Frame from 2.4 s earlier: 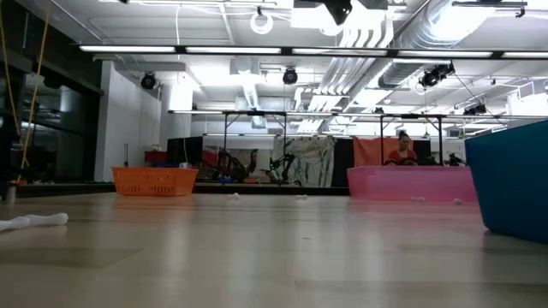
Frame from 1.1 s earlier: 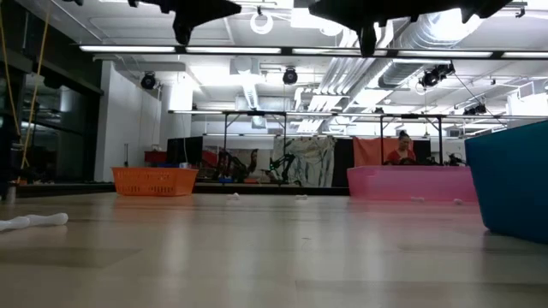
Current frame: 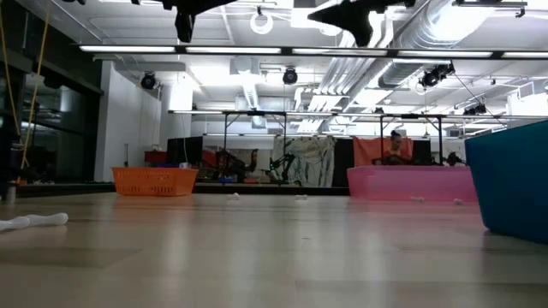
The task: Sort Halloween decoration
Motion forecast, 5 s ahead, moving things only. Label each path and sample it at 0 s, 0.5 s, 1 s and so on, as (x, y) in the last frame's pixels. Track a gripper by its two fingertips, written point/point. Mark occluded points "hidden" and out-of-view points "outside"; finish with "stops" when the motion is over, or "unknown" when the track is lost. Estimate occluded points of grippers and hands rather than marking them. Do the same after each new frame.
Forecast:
robot's left gripper: outside (243, 0)/(243, 0) outside (243, 3)/(243, 2) (242, 10)/(242, 10) (239, 22)/(239, 22) (236, 23)/(236, 23) (230, 20)/(230, 20) stops
robot's right gripper: outside/(308, 19) outside/(306, 9) (306, 5)/(307, 10) (307, 9)/(307, 10) (391, 131)/(402, 134) (439, 156)/(464, 152) (446, 176)/(468, 170) (446, 191)/(472, 191) (443, 202)/(469, 201) (460, 203)/(466, 203) (462, 203)/(463, 203)

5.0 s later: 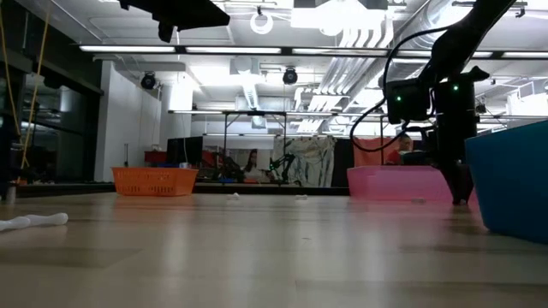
small white toy bone: (460, 202) (432, 168) (333, 29) (321, 9) (298, 14) (184, 36) (54, 28) hidden hidden hidden hidden
robot's left gripper: (229, 21)/(229, 21) (229, 21)/(229, 21) (233, 13)/(233, 13) (235, 10)/(235, 10) (234, 15)/(234, 15) outside outside outside outside outside outside
robot's right gripper: (462, 203)/(463, 203) (430, 171)/(430, 171) (331, 32)/(331, 33) (319, 12)/(319, 12) (310, 21)/(310, 22) (194, 47)/(194, 48) (2, 11)/(3, 12) outside outside outside (239, 184)/(239, 184)

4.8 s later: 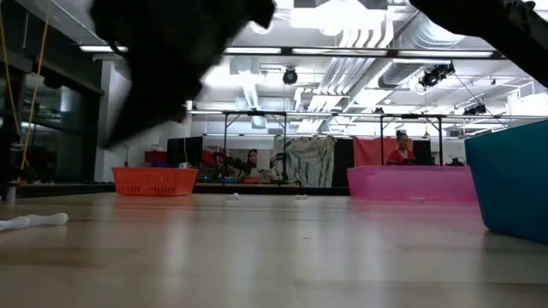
robot's left gripper: outside outside (179, 33)/(179, 33) outside outside outside outside outside (175, 35)/(175, 35) (221, 20)/(221, 20) (236, 73)/(237, 72)
robot's right gripper: (111, 147)/(112, 148) (337, 145)/(337, 145) (375, 52)/(375, 52) (370, 79)/(370, 79) (365, 86)/(365, 86) (365, 87)/(365, 87) (368, 91)/(368, 91) (364, 85)/(364, 85) (344, 27)/(344, 27) outside (338, 4)/(338, 4)

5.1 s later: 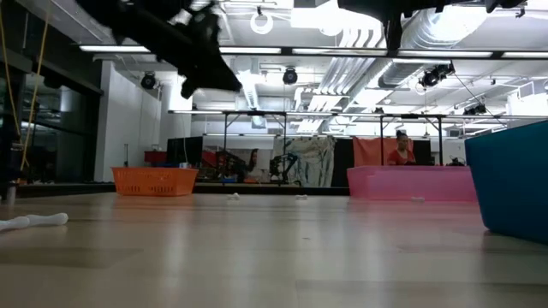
small white toy bone: (233, 198) (233, 198) (233, 198) (233, 198) (233, 198) (233, 198) (235, 184) (237, 163) hidden hidden hidden
robot's left gripper: (240, 91)/(241, 88) (228, 169)/(233, 166) (232, 192)/(234, 192) (232, 203)/(232, 204) (230, 205)/(230, 205) (230, 205)/(230, 205) (230, 201)/(230, 201) (253, 122)/(253, 122) (242, 15)/(242, 15) outside outside
robot's right gripper: (339, 6)/(339, 6) (340, 18)/(340, 18) (340, 20)/(340, 20) (341, 22)/(341, 22) (341, 26)/(341, 26) (341, 26)/(341, 26) (341, 26)/(341, 26) (342, 28)/(342, 28) outside (294, 7)/(294, 7) (293, 4)/(293, 4)

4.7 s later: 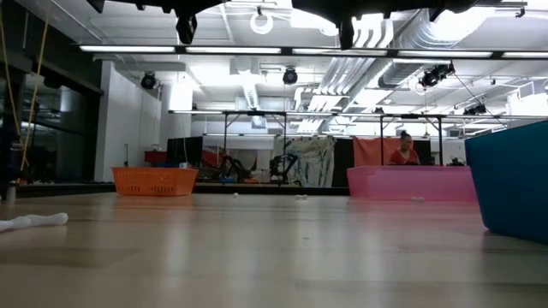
robot's left gripper: outside (188, 13)/(188, 13) outside outside outside (211, 61)/(211, 46) (252, 25)/(252, 15) (250, 16)/(250, 16) (249, 23)/(249, 23) (245, 35)/(245, 35) (245, 36)/(245, 36)
robot's right gripper: (293, 5)/(293, 5) (294, 14)/(294, 14) (303, 51)/(303, 51) (303, 58)/(303, 58) (304, 59)/(304, 59) (304, 51)/(304, 51) (295, 16)/(295, 16) (294, 6)/(294, 6) (313, 74)/(314, 75) (410, 175)/(421, 175) (412, 194)/(428, 194)

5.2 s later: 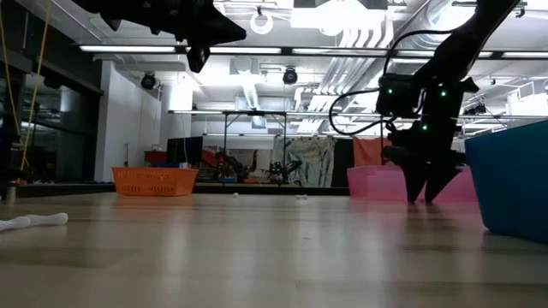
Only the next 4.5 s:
small white toy bone: (417, 199) (417, 199) (417, 199) (412, 199) (380, 160) (312, 63) (271, 7) (266, 17) (208, 75) hidden
robot's left gripper: (245, 36)/(245, 36) (245, 36)/(245, 36) (245, 36)/(245, 36) (245, 36)/(245, 36) (245, 44)/(245, 44) (251, 12)/(251, 12) (251, 7)/(251, 7) (251, 10)/(251, 10) outside outside
robot's right gripper: (411, 201)/(426, 200) (418, 205)/(424, 205) (424, 206)/(425, 206) (423, 204)/(423, 204) (361, 171)/(361, 171) (274, 24)/(274, 24) (273, 10)/(273, 10) (273, 9)/(273, 10) (226, 80)/(226, 80) (58, 107)/(58, 108)

